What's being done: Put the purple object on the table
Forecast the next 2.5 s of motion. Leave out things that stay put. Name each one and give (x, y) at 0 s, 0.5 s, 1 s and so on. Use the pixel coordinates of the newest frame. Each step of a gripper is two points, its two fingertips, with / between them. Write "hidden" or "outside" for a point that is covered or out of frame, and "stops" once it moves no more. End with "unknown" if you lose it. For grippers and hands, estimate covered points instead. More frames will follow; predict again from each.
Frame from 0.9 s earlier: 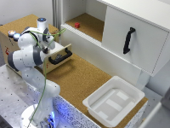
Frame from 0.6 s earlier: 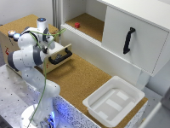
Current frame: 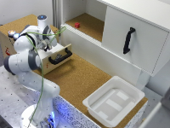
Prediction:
small purple object: (49, 48) (57, 46) (64, 54) (75, 68) (85, 77) (92, 79)
gripper: (51, 45)/(48, 43) (57, 42)/(55, 40) (66, 53)/(64, 50) (76, 67)/(75, 65) (87, 77)/(85, 74) (96, 77)/(93, 75)

